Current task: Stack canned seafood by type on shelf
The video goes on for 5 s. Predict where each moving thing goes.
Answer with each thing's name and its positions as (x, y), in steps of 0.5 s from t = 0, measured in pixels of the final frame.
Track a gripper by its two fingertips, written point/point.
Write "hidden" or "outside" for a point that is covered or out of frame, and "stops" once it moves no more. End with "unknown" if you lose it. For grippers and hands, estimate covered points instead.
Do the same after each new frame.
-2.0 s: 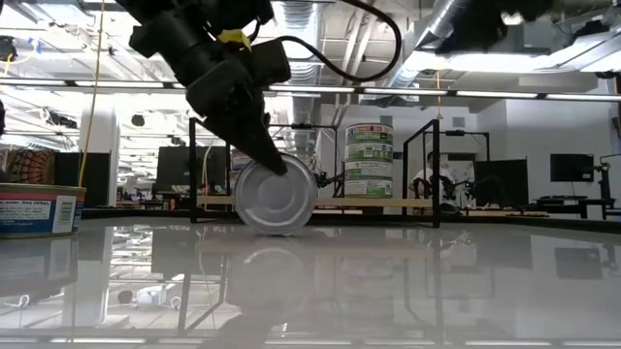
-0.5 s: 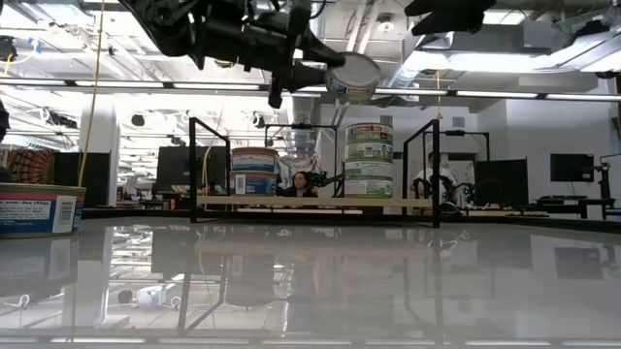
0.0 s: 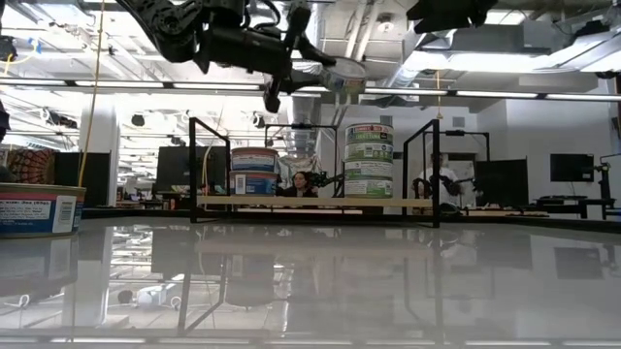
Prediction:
green-label tuna can: (343, 77) (359, 99) (376, 109) (377, 108) (376, 111) (374, 114) stops
blue and pink salmon can: (27, 210) (27, 210) (27, 210) (27, 210) (27, 210) (27, 210) (27, 210) (27, 210) (27, 210) (27, 210) (127, 212)
robot's left gripper: (326, 75)/(331, 61) (342, 87)/(350, 75) (357, 105)/(365, 92) (358, 108)/(367, 94) (356, 119)/(369, 102) (355, 115)/(370, 93) (346, 116)/(362, 96) (335, 40)/(341, 36) (188, 104)/(157, 98) (103, 156)/(75, 167) (224, 157)/(214, 173)
robot's right gripper: (406, 17)/(413, 30) (415, 12)/(420, 24) (423, 4)/(428, 16) (426, 5)/(431, 18) (430, 1)/(434, 16) (430, 2)/(434, 16) outside/(433, 15) (451, 27)/(446, 39) (404, 52)/(398, 59) (393, 56)/(391, 63) (389, 47)/(387, 54)

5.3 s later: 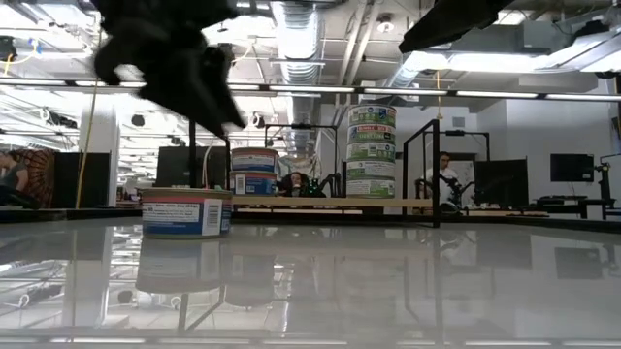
blue and pink salmon can: (187, 213) (195, 213) (225, 213) (246, 212) (265, 202) (284, 196) (295, 195) (288, 195) (275, 190) (272, 161) (270, 133)
robot's left gripper: (253, 120)/(241, 129) (199, 160)/(166, 184) (236, 194)/(222, 218) (258, 189)/(252, 205) (245, 217)/(245, 217) (250, 144)/(250, 145) (307, 118)/(288, 122) (316, 168)/(280, 169) (288, 176)/(266, 177) (268, 106)/(255, 102) (271, 103)/(273, 95)
robot's right gripper: (403, 42)/(398, 51) (400, 44)/(397, 53) (399, 42)/(396, 51) (399, 42)/(397, 52) (399, 42)/(396, 51) (403, 47)/(400, 58) (455, 67)/(444, 82) (465, 72)/(452, 87) (467, 76)/(453, 88) (461, 65)/(449, 77) (453, 58)/(442, 69)

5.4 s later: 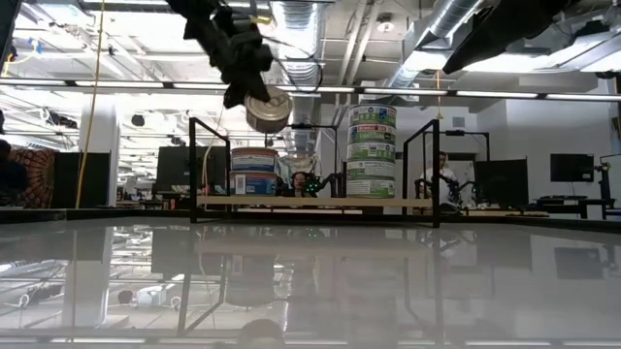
blue and pink salmon can: (268, 110) (262, 127) (260, 130) (258, 132) (256, 133) (254, 137) stops
robot's left gripper: (264, 109)/(268, 98) (256, 128)/(260, 117) (249, 139)/(258, 125) (248, 139)/(256, 125) (248, 137)/(257, 120) (247, 132)/(256, 118) (266, 76)/(258, 74) (173, 70)/(131, 51) (80, 136)/outside (44, 169)/outside (133, 170)/(71, 179)
robot's right gripper: (454, 60)/(442, 70) (450, 54)/(438, 66) (450, 53)/(438, 65) (448, 50)/(436, 63) (447, 49)/(436, 62) (447, 48)/(435, 61) (445, 52)/(434, 64) (440, 55)/(432, 66) (435, 60)/(428, 69) (435, 60)/(428, 69) (432, 55)/(425, 64)

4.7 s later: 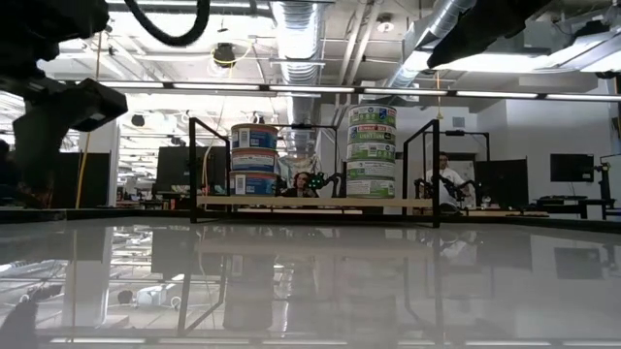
blue and pink salmon can: hidden (141, 214) (141, 214) (141, 214) (142, 214) (180, 214) (228, 212) (236, 212) (242, 202) (247, 195) (247, 195)
robot's left gripper: (46, 179)/outside (198, 131)/(174, 153) (171, 105)/(105, 97) (176, 149)/(125, 169) (186, 147)/(134, 154) (204, 185)/(158, 214) (248, 147)/(236, 179) (241, 182)/(228, 201) (228, 205)/(228, 205) (224, 176)/(224, 176) (268, 127)/(251, 126)

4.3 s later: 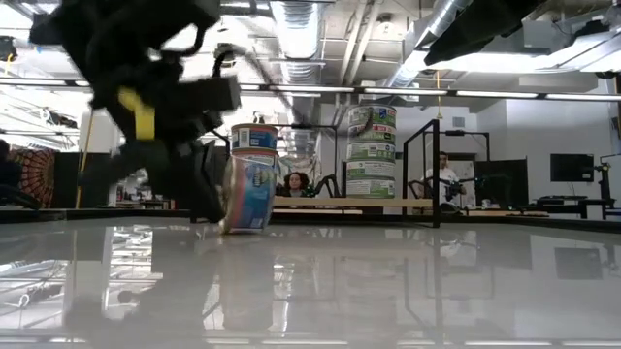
blue and pink salmon can: (247, 195) (247, 195) (247, 195) (244, 194) (256, 109) (260, 96) (263, 100) (264, 104) (263, 105) (261, 104) (260, 96)
robot's left gripper: (225, 209)/(225, 209) (243, 119)/(233, 119) (276, 149)/(255, 141) (257, 187)/(239, 181) (254, 115)/(241, 107) (262, 88)/(269, 78) (258, 101)/(266, 88) (257, 107)/(265, 94) (252, 117)/(262, 104) (250, 118)/(262, 100) (253, 104)/(260, 89)

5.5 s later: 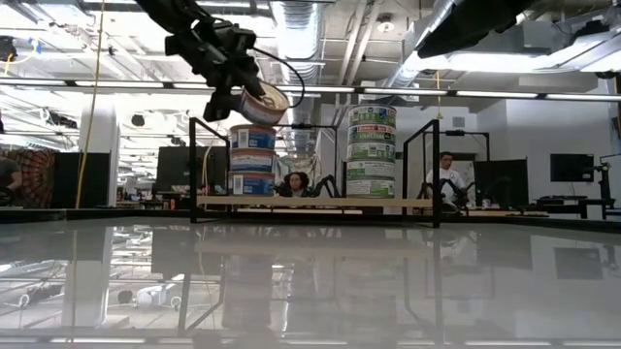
blue and pink salmon can: (264, 104) (260, 103) (257, 103) (259, 105) (257, 107) (255, 111) (253, 111) (250, 111) (253, 111) (255, 112) (252, 116)
robot's left gripper: (256, 111)/(262, 95) (259, 107)/(265, 91) (249, 109)/(256, 94) (250, 111)/(258, 97) (248, 115)/(256, 101) (245, 118)/(256, 99) (234, 124)/(247, 105) (235, 122)/(247, 104) (237, 122)/(249, 104) (239, 120)/(251, 99) (237, 114)/(250, 94)

